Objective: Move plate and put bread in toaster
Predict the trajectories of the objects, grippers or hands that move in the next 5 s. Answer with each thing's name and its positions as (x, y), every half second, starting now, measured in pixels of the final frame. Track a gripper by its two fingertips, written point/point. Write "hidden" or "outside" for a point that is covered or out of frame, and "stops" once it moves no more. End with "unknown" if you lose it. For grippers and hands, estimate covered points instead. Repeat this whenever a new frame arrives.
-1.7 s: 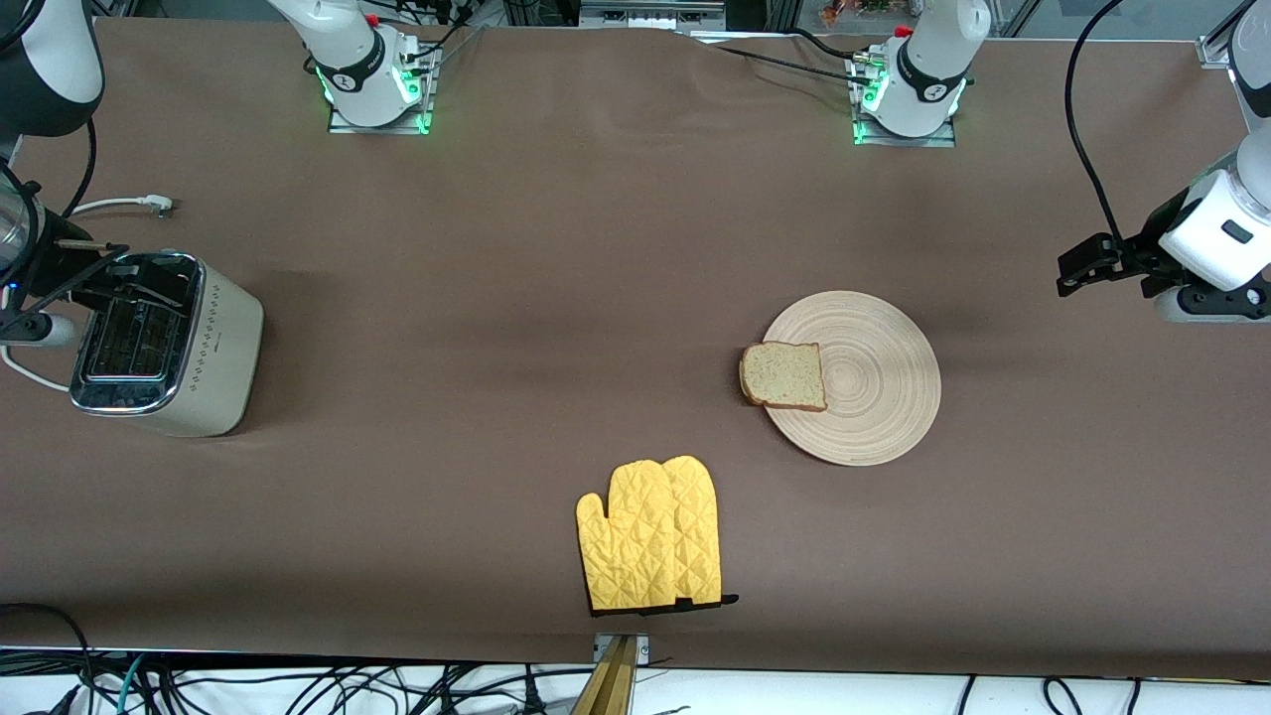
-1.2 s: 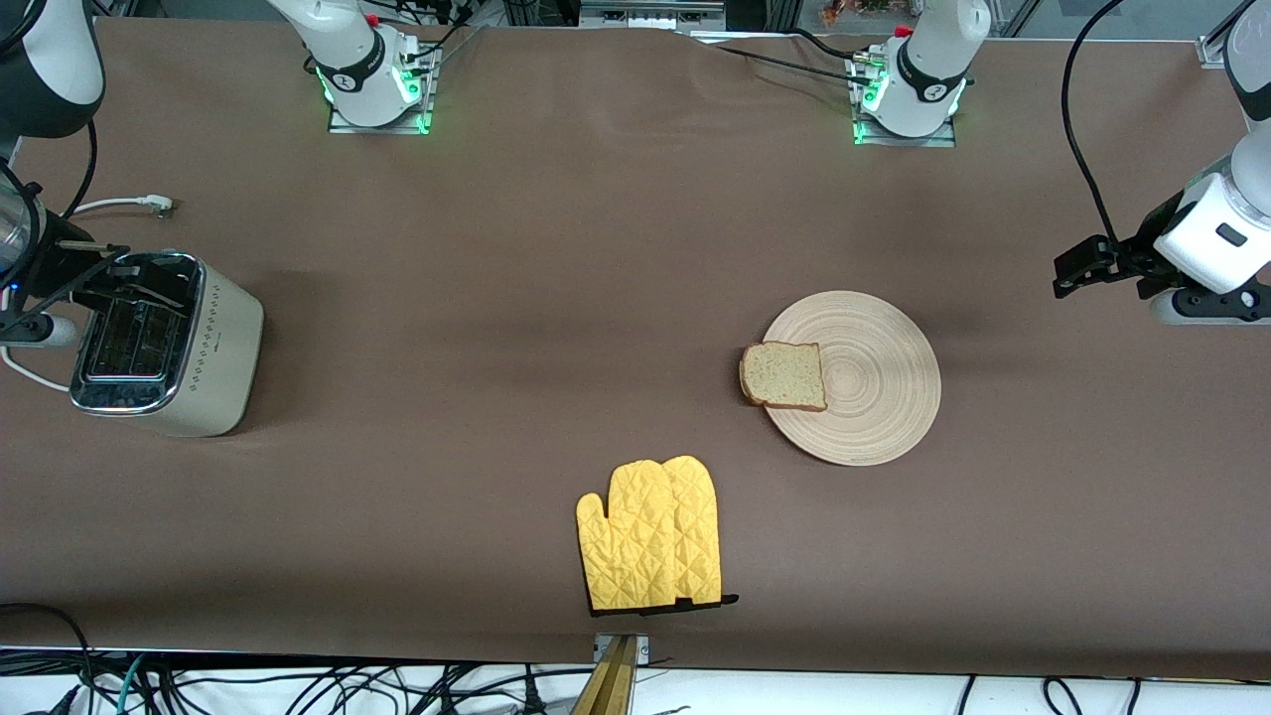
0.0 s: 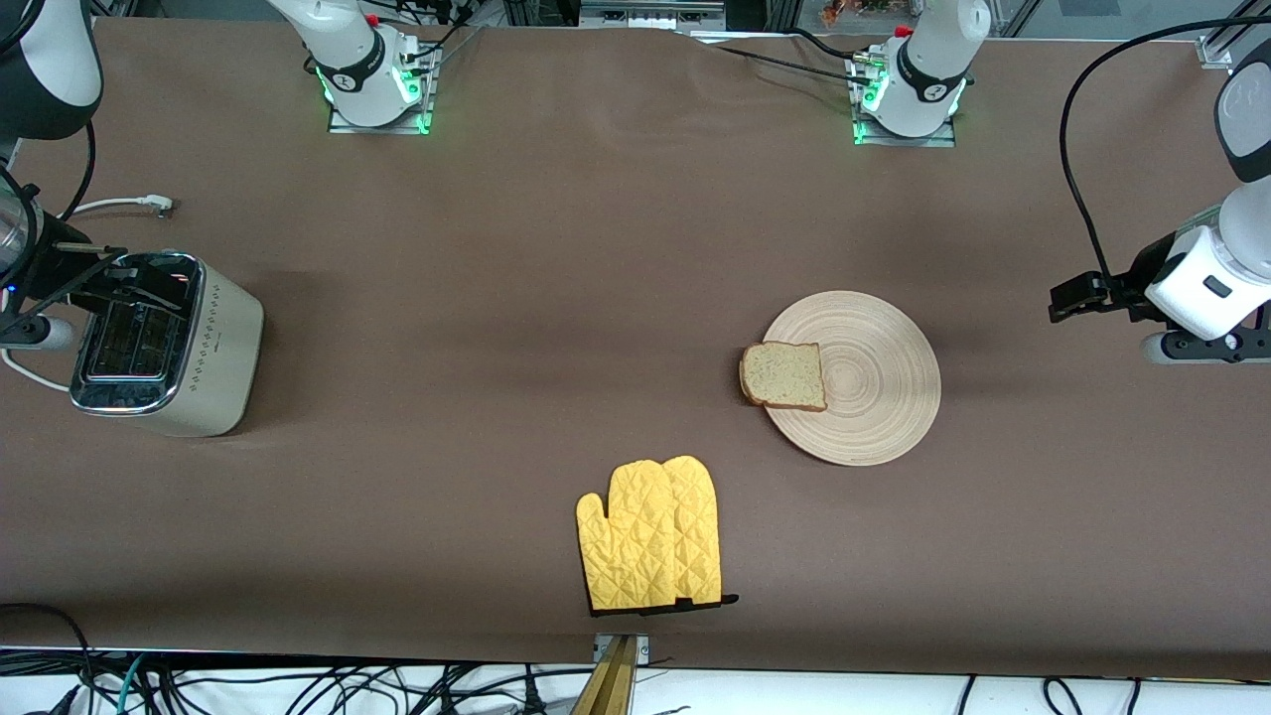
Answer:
round wooden plate: (852, 377) (852, 377) (852, 377) (852, 377) (852, 377) (852, 377) (852, 377) (801, 379) (746, 380) (692, 381) (627, 355)
slice of bread: (782, 375) (782, 375) (782, 375) (782, 375) (782, 375) (782, 375) (782, 375) (733, 376) (680, 377) (628, 377) (562, 351)
robot's left gripper: (1054, 313)/(1127, 312) (1048, 318)/(1121, 317) (1072, 325)/(1125, 321) (1083, 332)/(1100, 341) (1019, 345)/(1011, 364) (946, 360)/(937, 376) (920, 372)/(919, 381) (909, 380)/(909, 381) (897, 389)/(897, 391) (766, 388)/(767, 389) (678, 355)/(680, 355)
robot's right gripper: (110, 308)/(184, 312) (110, 309)/(185, 313) (111, 310)/(185, 314) (110, 311)/(185, 314) (108, 311)/(183, 315) (113, 313)/(188, 317) (125, 319)/(198, 322) (136, 324)/(207, 326) (145, 327)/(216, 329) (156, 330)/(226, 331) (206, 337)/(268, 337)

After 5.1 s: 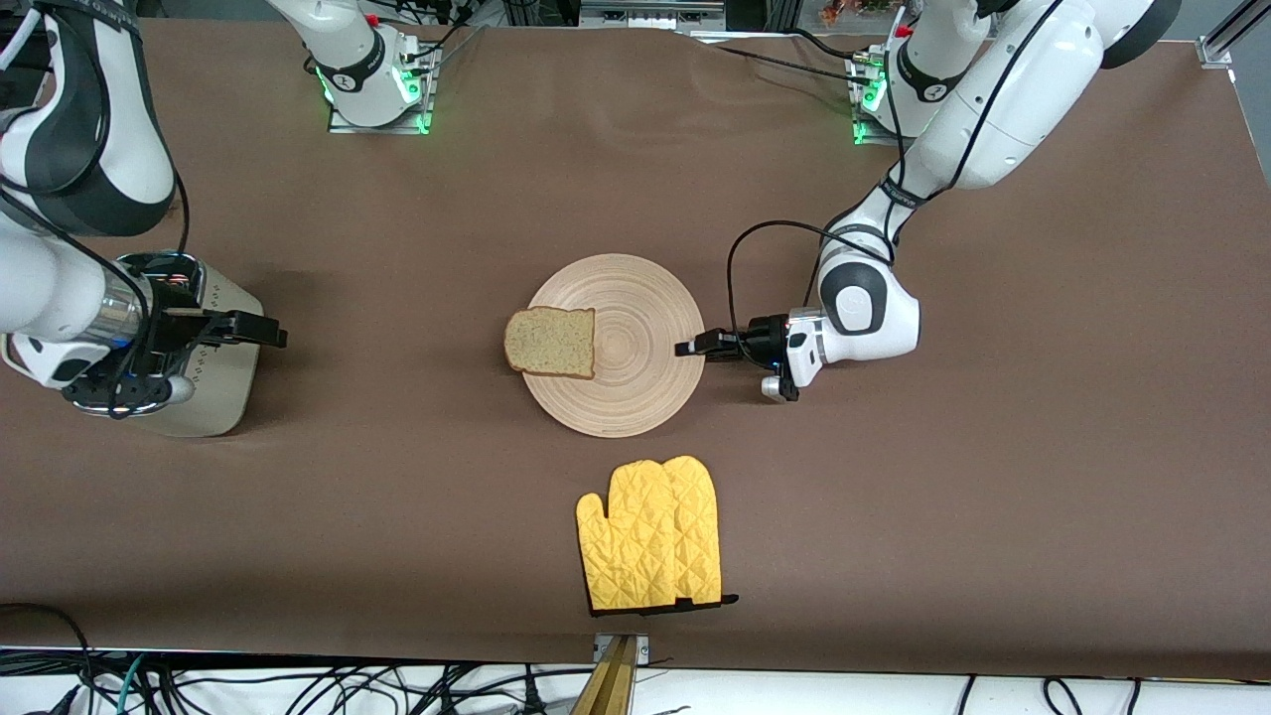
robot's left gripper: (676, 350)/(678, 351) (676, 350)/(681, 353) (716, 358)/(737, 374) (828, 362)/(857, 377) (915, 361)/(970, 376) (1013, 329)/(1087, 341) (995, 291)/(1074, 302) (1038, 284)/(1115, 289) stops
robot's right gripper: (223, 340)/(282, 340) (293, 343)/(341, 342) (350, 358)/(396, 357) (413, 350)/(455, 351) (471, 340)/(510, 343) (496, 331)/(534, 336) (518, 324)/(541, 327) (531, 322)/(539, 323) (516, 319)/(521, 319) (511, 322)/(516, 322) (501, 334)/(506, 334)

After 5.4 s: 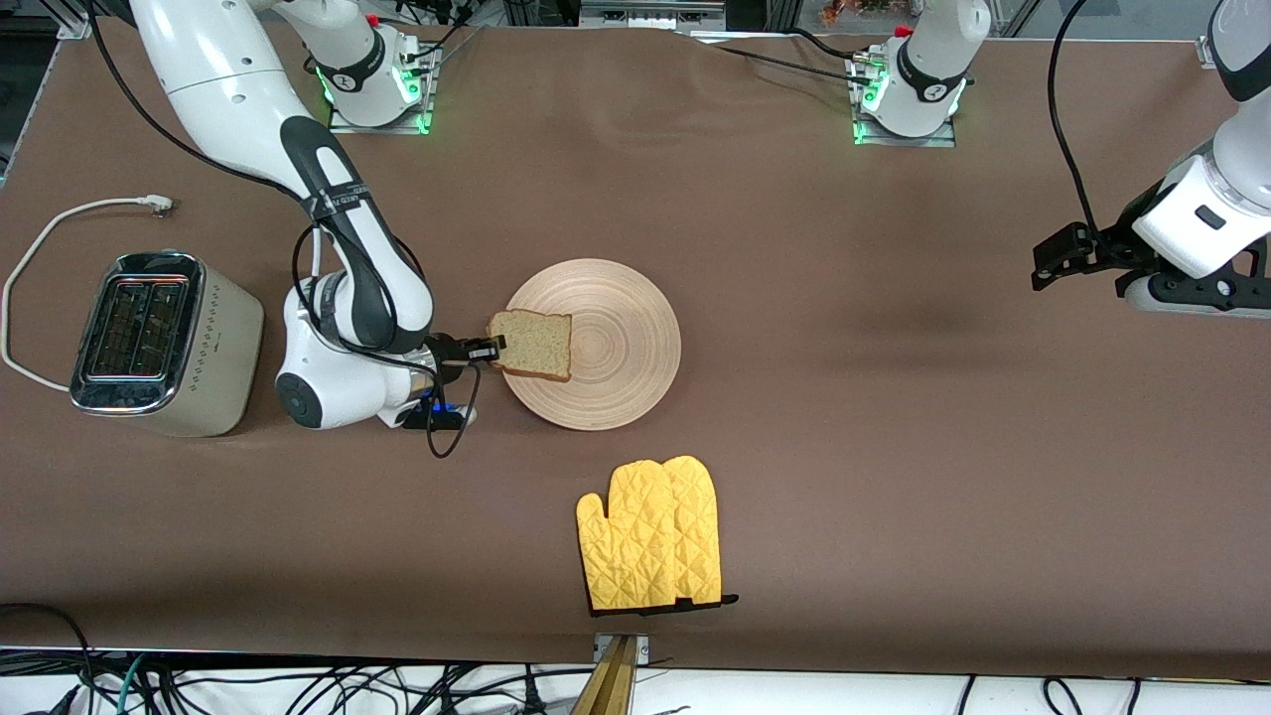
slice of bread: (530, 344) (511, 354) (432, 357) (319, 356) (212, 349) (129, 320) (101, 315) (120, 324) (139, 333) stops
robot's right gripper: (494, 341)/(500, 341) (471, 353)/(477, 352) (428, 362)/(434, 361) (293, 370)/(300, 369) (171, 330)/(179, 329) (84, 301)/(94, 301) (53, 296)/(63, 296) (91, 309)/(100, 309) (119, 330)/(134, 330) (84, 338)/(145, 342) (38, 345)/(112, 347)

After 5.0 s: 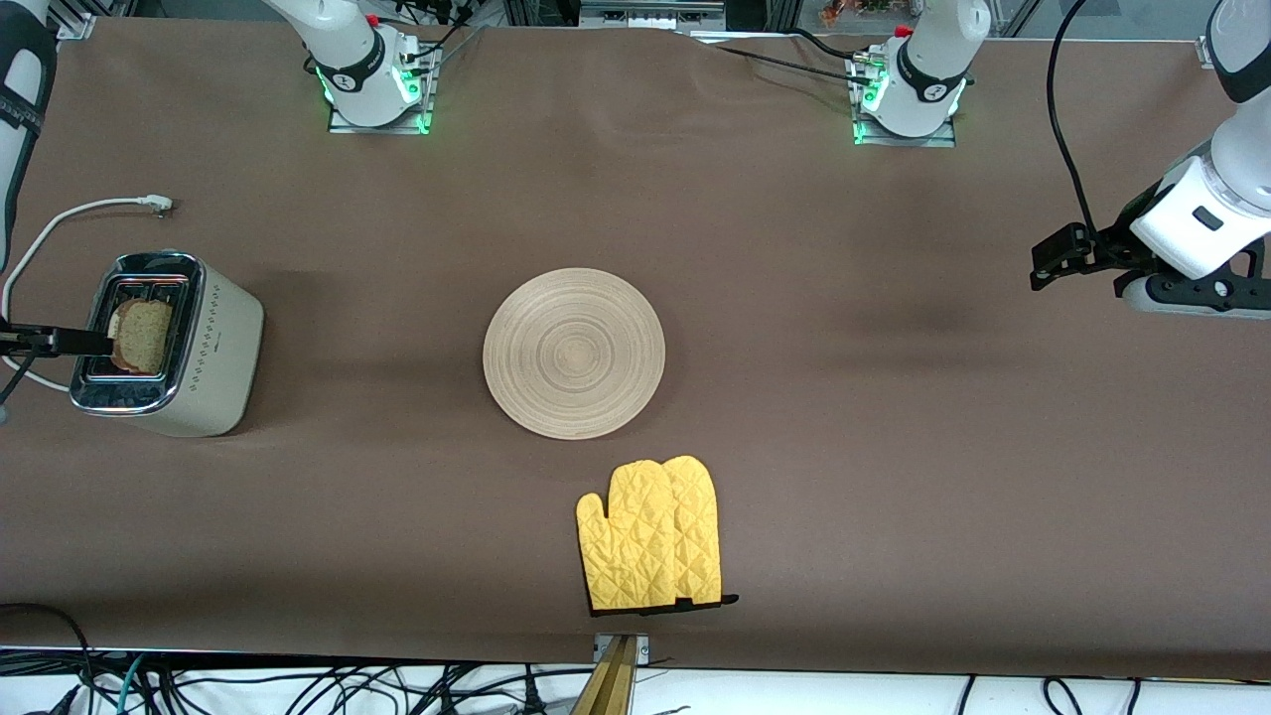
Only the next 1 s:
robot's right gripper: (38, 345)/(112, 347) (121, 366)/(193, 357) (117, 378)/(198, 359)

